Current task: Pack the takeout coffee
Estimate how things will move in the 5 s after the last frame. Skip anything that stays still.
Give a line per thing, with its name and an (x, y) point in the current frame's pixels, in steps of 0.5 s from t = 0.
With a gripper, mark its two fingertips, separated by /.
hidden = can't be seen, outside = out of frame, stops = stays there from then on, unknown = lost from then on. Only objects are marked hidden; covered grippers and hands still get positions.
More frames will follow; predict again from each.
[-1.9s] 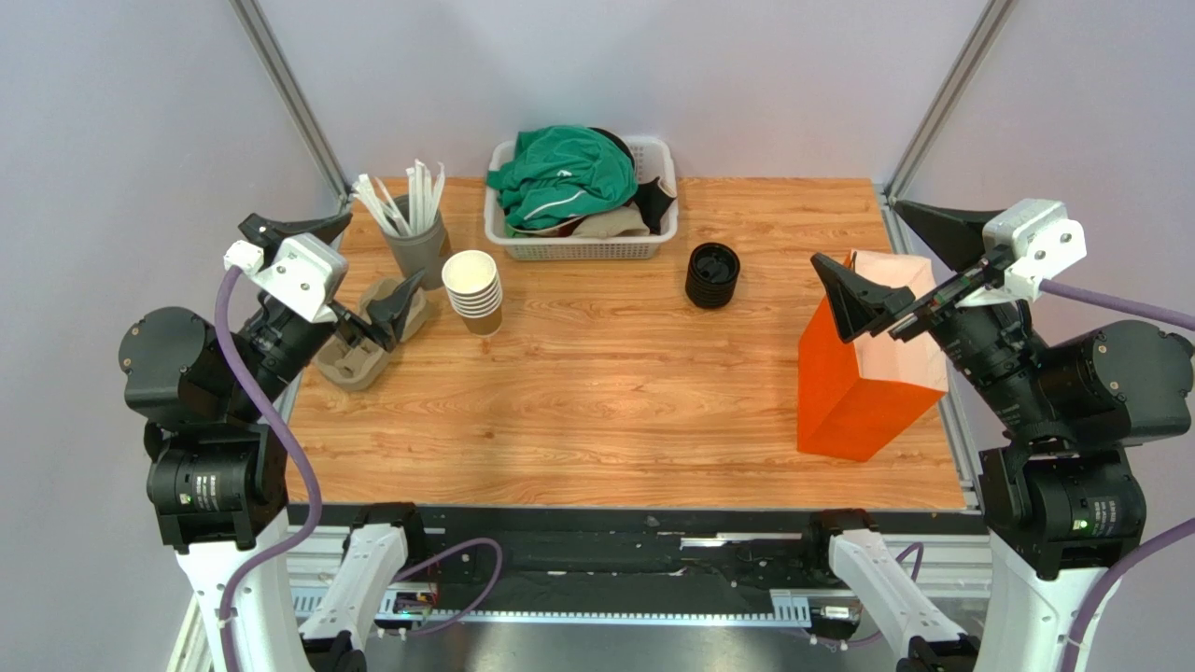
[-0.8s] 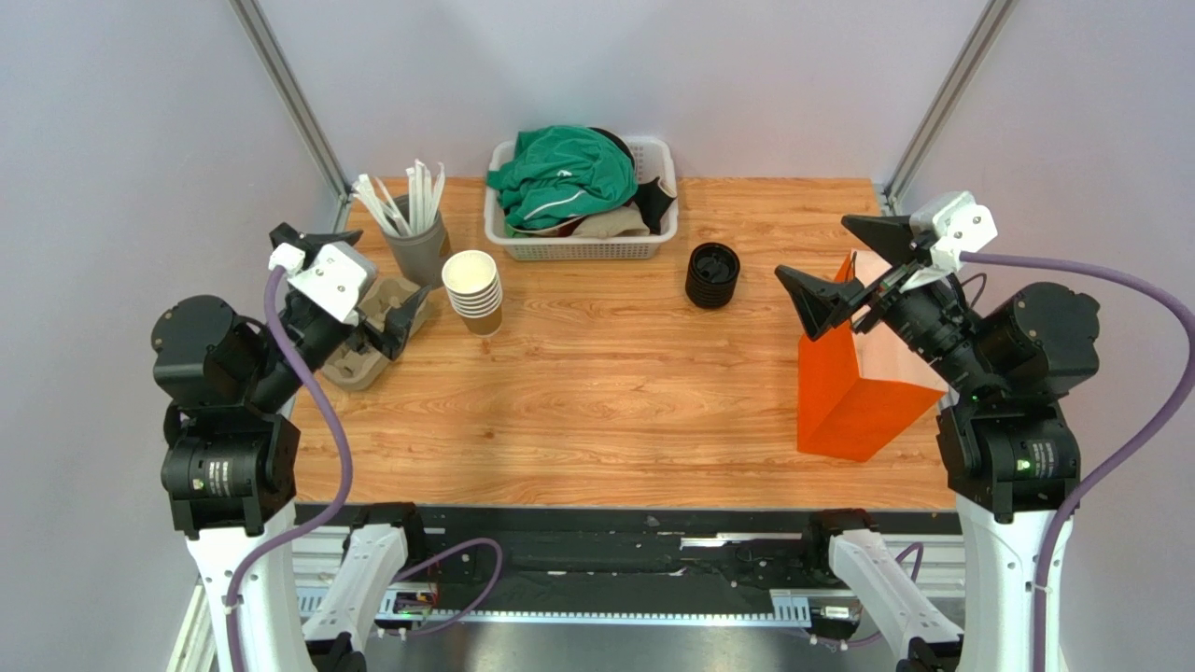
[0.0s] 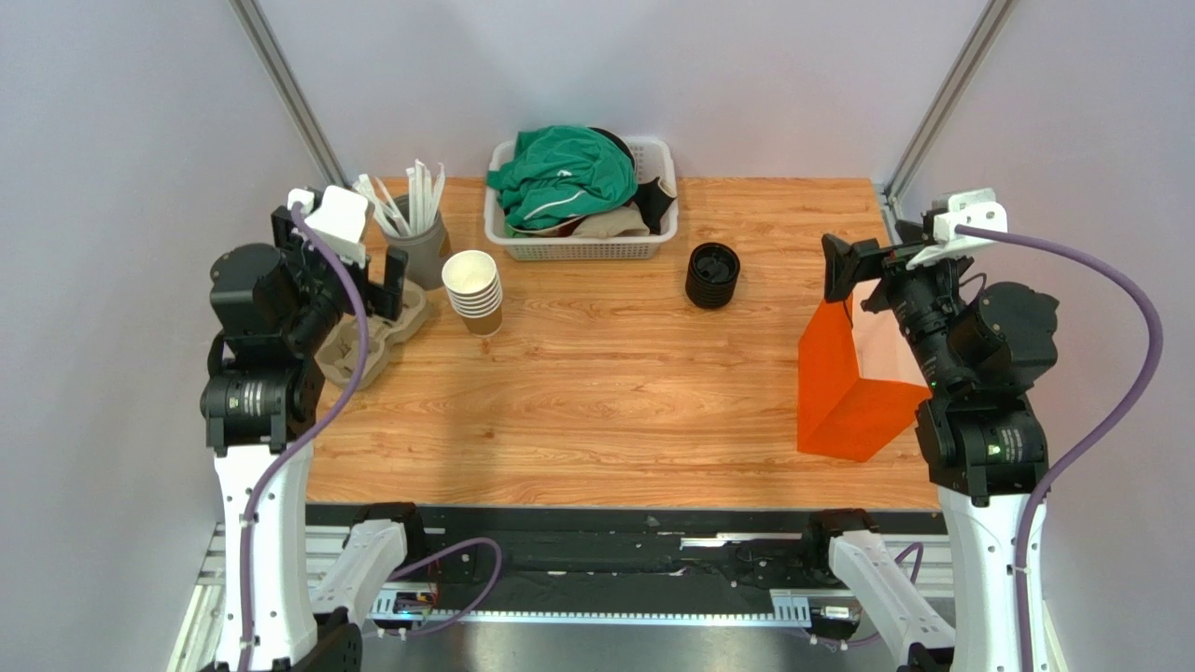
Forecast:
robot's left gripper: (340, 237)/(407, 261) (315, 280)/(378, 278) (333, 328)/(387, 316) (341, 344)/(387, 329) (352, 338)/(392, 324) (357, 330)/(384, 321) (356, 316)/(378, 309) (356, 310)/(382, 303) (359, 314)/(384, 309) (359, 321)/(387, 316) (369, 319)/(376, 318)
robot's right gripper: (827, 234)/(897, 221) (827, 242)/(893, 234) (822, 241)/(887, 232) (818, 239)/(881, 231) (812, 241)/(875, 231) (807, 243)/(869, 232) (801, 248)/(861, 237) stops

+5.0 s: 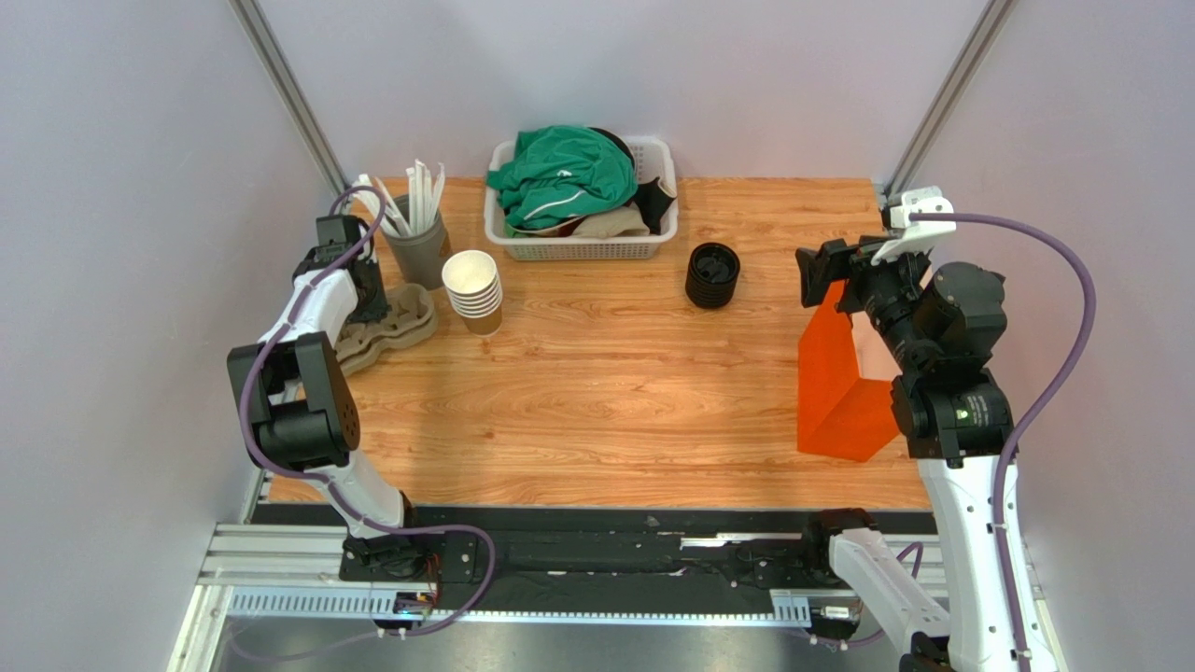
cardboard cup carrier: (379, 327) (377, 327) (366, 292) (393, 217) (544, 239) (615, 282) (685, 337) (701, 352) (706, 351) (706, 346) (702, 340)
robot's left gripper: (368, 319)/(377, 318) (372, 317)/(376, 316) (356, 283)/(361, 282) (389, 211)/(394, 211) (556, 234)/(561, 236) (620, 279)/(624, 281) (684, 325)/(688, 329) (701, 339)/(707, 345) (706, 331)/(719, 346) (702, 320)/(725, 344) (623, 270)/(652, 290)
robot's right gripper: (800, 250)/(860, 238) (799, 250)/(860, 238) (799, 250)/(860, 238) (803, 250)/(865, 238) (835, 243)/(905, 237) (846, 243)/(920, 237) (846, 244)/(921, 236) (839, 247)/(914, 236) (828, 247)/(890, 237) (836, 246)/(880, 240) (845, 245)/(861, 243)

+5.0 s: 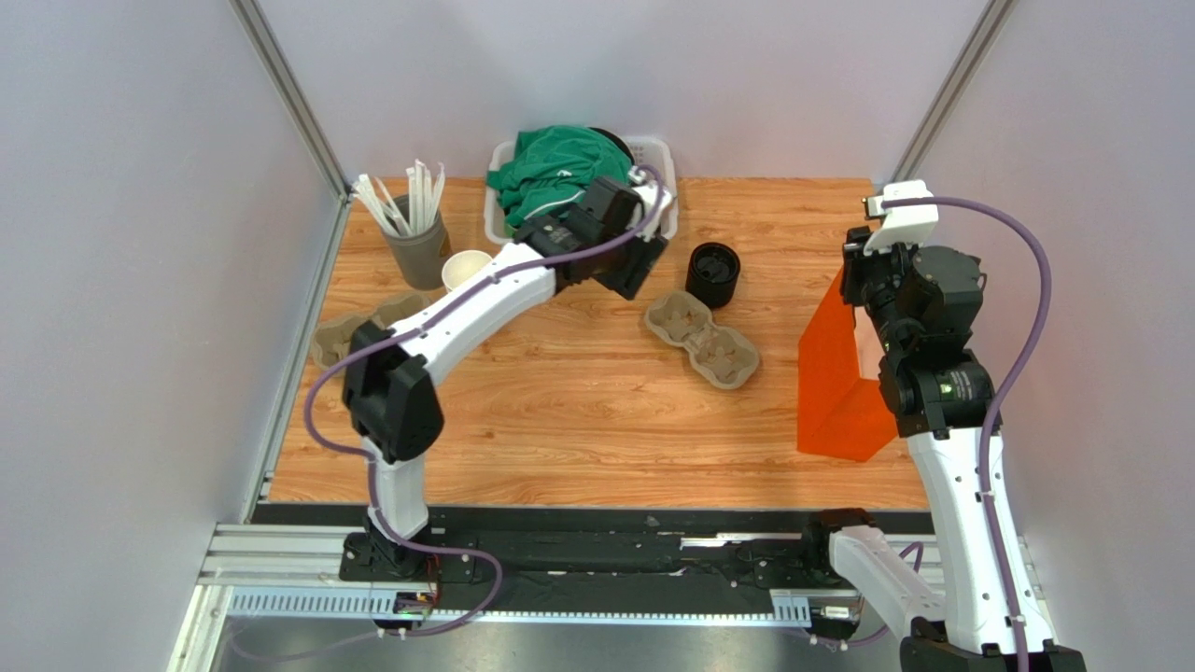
orange paper bag: (868, 357) (837, 345) (822, 316) (725, 330) (642, 347) (586, 358) (563, 337) (590, 327) (577, 334) stops
robot's left gripper: (615, 266)/(644, 286) (511, 242)/(544, 257) (444, 260)/(481, 272) (404, 270)/(446, 282) (381, 294)/(427, 304) (369, 297)/(417, 306) (370, 299)/(417, 307) (373, 300)/(421, 309) (375, 305)/(423, 313) stops
robot's right gripper: (847, 245)/(859, 243) (865, 233)/(865, 233) (870, 190)/(870, 190) (727, 201)/(727, 201) (599, 216)/(599, 216) (523, 257)/(523, 257) (538, 215)/(538, 215) (522, 250)/(529, 242) (515, 253)/(550, 203) (739, 272)/(777, 232) (699, 338)/(708, 288)

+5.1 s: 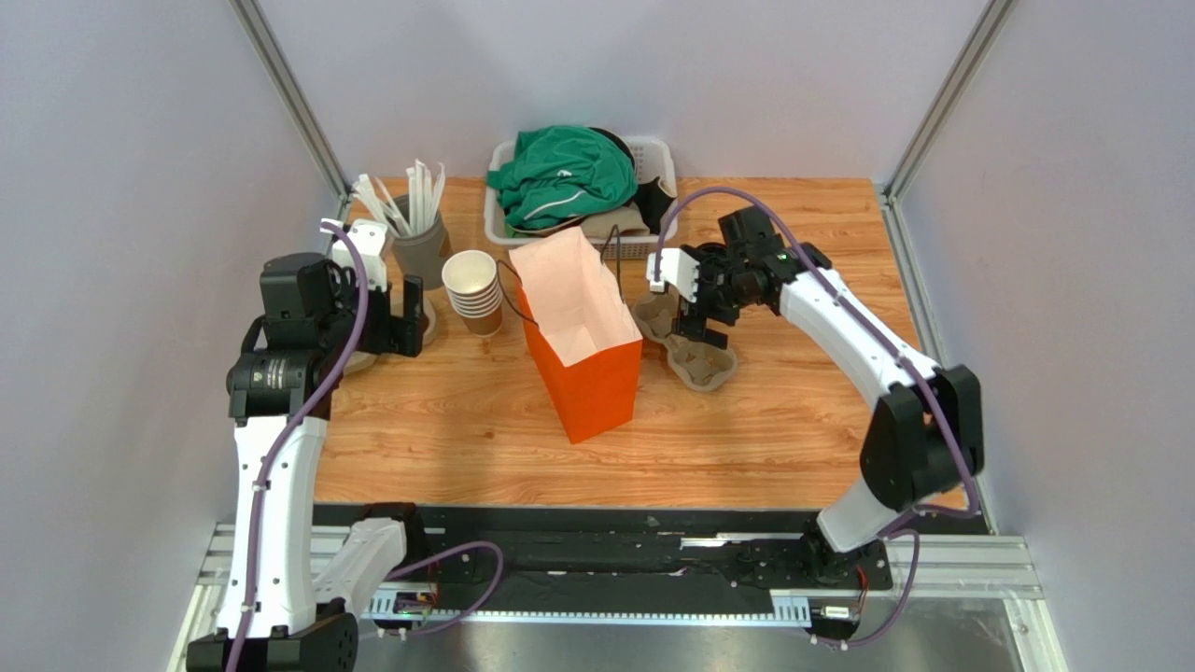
cardboard cup carrier: (683, 342) (683, 342) (683, 342) (683, 343) (683, 345) (701, 370) (739, 356) (774, 338) stops
robot's right gripper: (691, 338)/(696, 290) (686, 353)/(684, 308) (684, 355)/(681, 319) (682, 357)/(680, 330) (683, 353)/(683, 337) (698, 379)/(701, 365) (732, 362)/(740, 351) (764, 344)/(782, 332) (765, 351)/(784, 338) stops

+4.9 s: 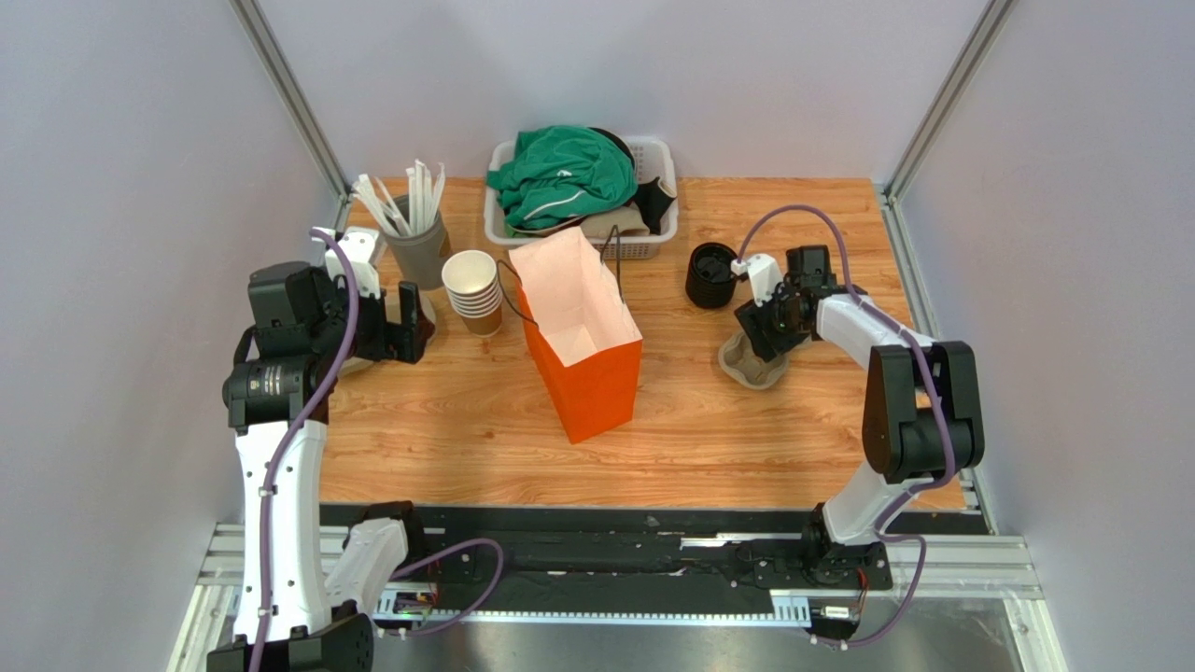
orange paper bag: (577, 334) (577, 334) (577, 334) (577, 334) (577, 334) (584, 339) (581, 345) (593, 344) (597, 350) (589, 361) (595, 338)
cardboard cup carrier: (773, 338) (773, 338) (784, 307) (806, 261) (803, 265) (802, 264) (801, 265) (776, 267) (679, 307) (651, 332) (642, 340)
robot's left gripper: (377, 316)/(432, 326) (378, 316)/(432, 326) (389, 309)/(441, 321) (432, 252)/(480, 272) (495, 256)/(527, 272) (513, 266)/(518, 269) (545, 243)/(545, 243) (597, 267)/(597, 267) (613, 262)/(613, 262) (622, 260)/(622, 260) (623, 239)/(623, 239)
robot's right gripper: (756, 352)/(780, 335) (762, 352)/(772, 344) (771, 320)/(781, 313) (793, 258)/(809, 247) (788, 259)/(805, 248) (790, 263)/(810, 248) (785, 266)/(806, 251) (760, 270)/(779, 248) (658, 316)/(668, 293) (632, 345)/(640, 325) (629, 353)/(635, 333)

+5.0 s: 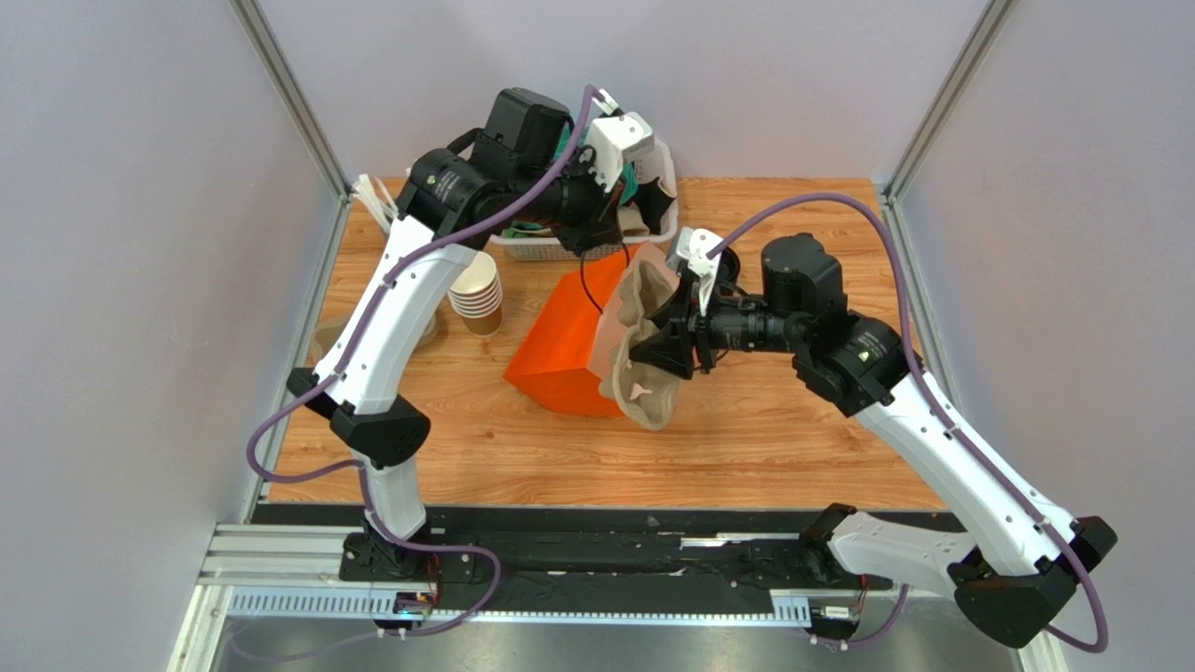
orange paper bag: (596, 338) (620, 327) (613, 325) (604, 326) (595, 323) (586, 319) (565, 321) (562, 319) (575, 318) (566, 317) (564, 317)
cardboard cup carrier: (642, 340) (639, 338) (645, 331) (644, 320) (640, 308) (622, 289) (598, 264) (581, 256) (551, 261) (547, 252) (549, 250)
robot's left gripper: (623, 239)/(623, 239) (627, 243)/(627, 243) (611, 222)/(611, 222) (611, 222)/(611, 222) (583, 232)/(583, 232) (551, 226)/(552, 227) (519, 214)/(554, 234) (477, 197)/(523, 220) (451, 186)/(500, 207) stops
robot's right gripper: (628, 354)/(634, 334) (620, 348)/(626, 329) (629, 343)/(636, 326) (629, 335)/(636, 321) (625, 318)/(628, 300) (609, 306)/(611, 291) (585, 272)/(587, 257) (568, 264)/(572, 251) (543, 267)/(550, 253) (544, 255)/(552, 238) (544, 243)/(552, 224)

